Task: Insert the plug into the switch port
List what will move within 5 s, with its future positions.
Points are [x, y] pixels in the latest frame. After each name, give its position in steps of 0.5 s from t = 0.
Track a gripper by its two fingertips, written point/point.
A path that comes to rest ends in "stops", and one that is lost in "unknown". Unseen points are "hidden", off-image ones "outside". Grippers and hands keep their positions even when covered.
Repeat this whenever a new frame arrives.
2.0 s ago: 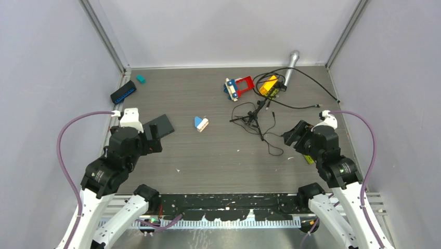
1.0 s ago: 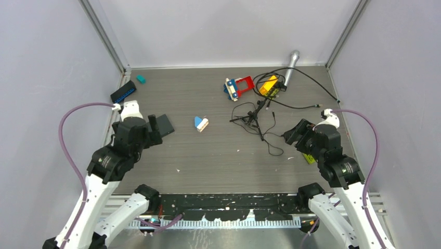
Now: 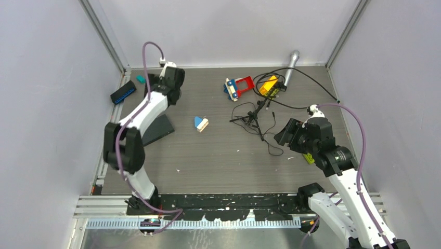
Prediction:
black network switch with blue ports: [123, 92] [123, 92] [123, 92] [123, 92] [123, 92] [123, 92] [121, 86] [153, 78] [205, 89] [226, 115] hidden
robot's left gripper: [146, 93]/[165, 95] [129, 85]/[145, 91] [129, 85]/[144, 91] [120, 84]/[135, 90] [124, 87]/[132, 91] [126, 90]/[130, 92] [125, 88]/[129, 90] [148, 69]/[151, 72] [221, 90]/[223, 94] [224, 117]/[228, 122] [219, 141]/[222, 147]
robot's right gripper: [275, 138]/[289, 143] [271, 140]/[284, 144] [268, 141]/[282, 145] [269, 141]/[282, 146] [269, 141]/[282, 146] [268, 141]/[282, 146] [268, 141]/[282, 145] [267, 140]/[280, 144] [274, 135]/[287, 139] [287, 133]/[302, 137] [290, 133]/[305, 138]

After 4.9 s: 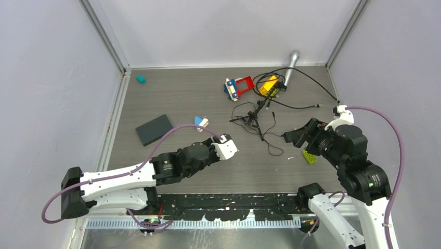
black barrel plug on thin cord: [274, 114] [274, 114] [274, 114] [274, 114] [274, 114] [274, 114] [274, 115] [276, 117] [283, 116] [283, 120] [282, 124]
robot's left gripper: [218, 139]/[222, 145] [219, 149]/[222, 155] [210, 146]/[213, 152] [209, 146]/[219, 161] [212, 144]/[227, 162] [191, 130]/[209, 143] [177, 137]/[196, 150] stops
robot's right gripper: [290, 133]/[305, 137] [287, 135]/[302, 140] [284, 135]/[298, 140] [282, 133]/[296, 139] [276, 129]/[289, 135] [275, 121]/[285, 124] [273, 116]/[281, 118] [276, 116]/[276, 116] [285, 112]/[285, 112] [285, 106]/[292, 108] [276, 124]/[282, 126]

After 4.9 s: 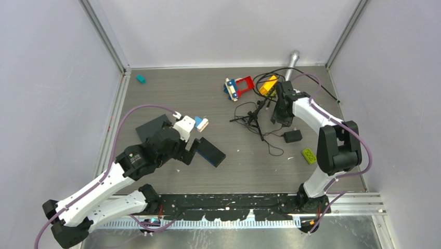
black barrel plug on thin cord: [283, 124] [281, 125] [280, 125] [280, 124] hidden [253, 144] [242, 149] [237, 151] [236, 150] [235, 149] [233, 148]
robot's left gripper: [175, 137]/[194, 149] [176, 138]/[195, 150] [177, 139]/[196, 151] [177, 139]/[196, 152] [179, 140]/[197, 153] [188, 143]/[204, 156] [204, 153]/[217, 166] [212, 143]/[225, 153] [218, 141]/[230, 147] [226, 145]/[235, 149] [230, 148]/[236, 149]
robot's right gripper: [275, 124]/[282, 126] [277, 125]/[285, 127] [281, 126]/[281, 126] [281, 127]/[281, 127] [275, 133]/[275, 133] [262, 148]/[262, 148] [243, 161]/[243, 161] [239, 162]/[239, 162] [238, 161]/[238, 161] stops

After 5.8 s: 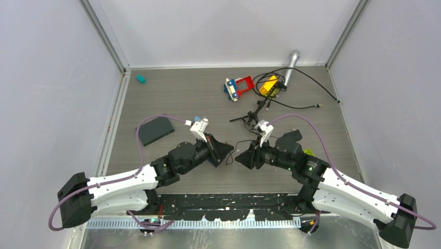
black barrel plug on thin cord: [229, 147] [229, 160] [228, 161] [226, 159] [226, 158] [226, 157] [228, 157] [229, 156] [228, 156] [228, 156] hidden
robot's left gripper: [231, 145]/[232, 146] [225, 140]/[226, 140] [224, 140]/[225, 140] [221, 140]/[222, 140] [221, 141]/[222, 141] [219, 142]/[223, 142] [211, 141]/[219, 141] [225, 149]/[229, 149] [225, 148]/[229, 149] stops
robot's right gripper: [236, 159]/[239, 156] [226, 151]/[230, 147] [223, 149]/[227, 145] [227, 147]/[233, 140] [219, 153]/[224, 146] [220, 150]/[220, 150] [229, 157]/[229, 157] [229, 159]/[229, 159] [228, 160]/[228, 160] [228, 161]/[228, 160] [224, 156]/[227, 149]

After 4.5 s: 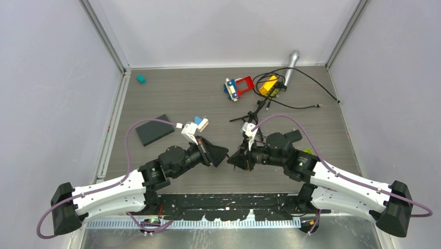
robot's left gripper: [226, 148]/[227, 148] [226, 147]/[226, 147] [225, 146]/[225, 146] [224, 146]/[225, 146] [218, 145]/[226, 146] [187, 137]/[205, 136] [177, 136]/[197, 136] [171, 136]/[191, 135] [178, 138]/[197, 138] [184, 139]/[201, 139] [192, 139]/[205, 139]
robot's right gripper: [228, 161]/[228, 160] [223, 155]/[227, 149] [223, 153]/[226, 148] [223, 153]/[226, 148] [226, 152]/[226, 152] [236, 158]/[236, 158] [245, 146]/[245, 146] [244, 155]/[244, 155] [237, 172]/[237, 172] [230, 170]/[230, 170] [228, 168]/[228, 168]

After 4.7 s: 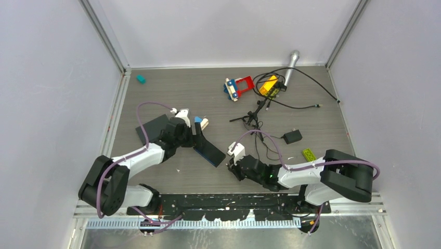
black network switch with blue ports: [210, 152] [210, 152] [210, 152] [211, 152] [212, 151] [214, 149] [214, 148] [216, 149] [219, 150] stops
robot's left gripper: [189, 138]/[204, 138] [193, 140]/[205, 140] [195, 141]/[205, 141] [197, 141]/[207, 142] [200, 140]/[208, 141] [203, 139]/[211, 140] [205, 138]/[212, 140] [205, 137]/[213, 139] [202, 141]/[216, 145] [196, 129]/[213, 133] [203, 137]/[215, 141]
robot's right gripper: [230, 168]/[230, 168] [227, 167]/[227, 167] [225, 166]/[225, 166] [224, 165]/[224, 165] [225, 164]/[225, 164] [228, 162]/[228, 162] [229, 160]/[229, 160] [228, 159]/[228, 159] [233, 162]/[233, 162] [234, 168]/[242, 161] [235, 168]/[240, 164]

